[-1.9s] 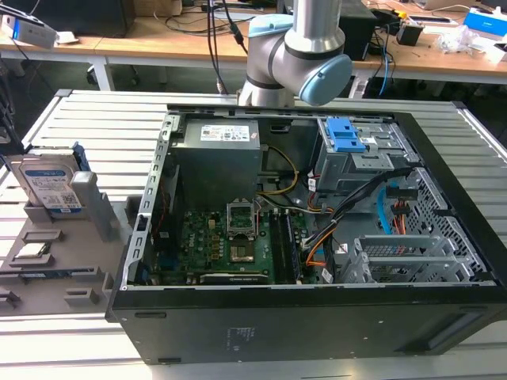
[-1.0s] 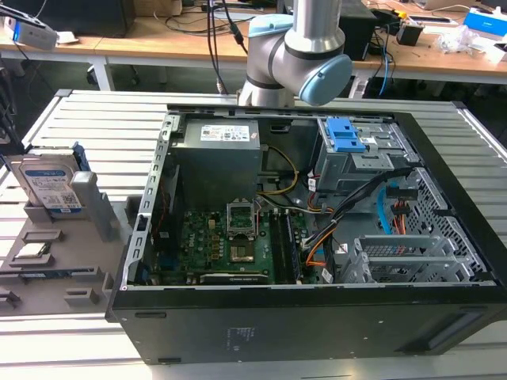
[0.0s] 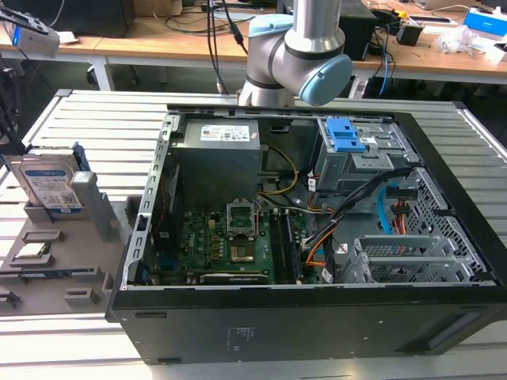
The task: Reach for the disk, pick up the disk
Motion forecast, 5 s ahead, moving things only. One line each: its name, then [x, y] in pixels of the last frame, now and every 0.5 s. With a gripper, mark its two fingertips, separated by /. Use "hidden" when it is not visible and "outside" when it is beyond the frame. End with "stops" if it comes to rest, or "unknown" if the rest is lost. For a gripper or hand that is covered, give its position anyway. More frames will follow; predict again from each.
gripper: [13, 150]/[13, 150] [13, 150]/[13, 150] [13, 150]/[13, 150] [16, 146]/[11, 154] [19, 140]/[6, 159] [20, 137]/[3, 161] [21, 136]/[4, 159] [24, 132]/[7, 155] [25, 130]/[8, 153] [24, 133]/[7, 156] [25, 135]/[9, 158]

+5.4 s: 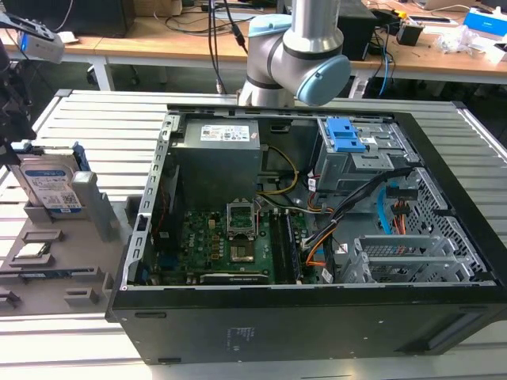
gripper: [26, 137]/[10, 160] [28, 140]/[12, 163] [29, 139]/[14, 161] [30, 138]/[14, 161] [33, 145]/[18, 167] [36, 150]/[21, 172] [37, 155]/[23, 177] [37, 156]/[23, 178] [36, 160]/[26, 176] stops

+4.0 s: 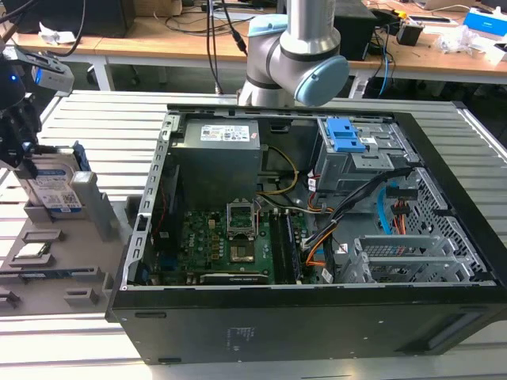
hard disk in blue caddy: [52, 181] [53, 181] [53, 181] [53, 180] [52, 179] [52, 178] [51, 176] [49, 171] [48, 166] [46, 162] [44, 157]
gripper: [36, 160]/[26, 176] [35, 162]/[27, 174] [35, 162]/[27, 174] [35, 162]/[27, 174] [35, 163]/[27, 175] [34, 161]/[26, 173] [32, 157]/[24, 169] [29, 153]/[21, 165] [26, 147]/[18, 159] [23, 141]/[14, 153] [20, 136]/[12, 148]

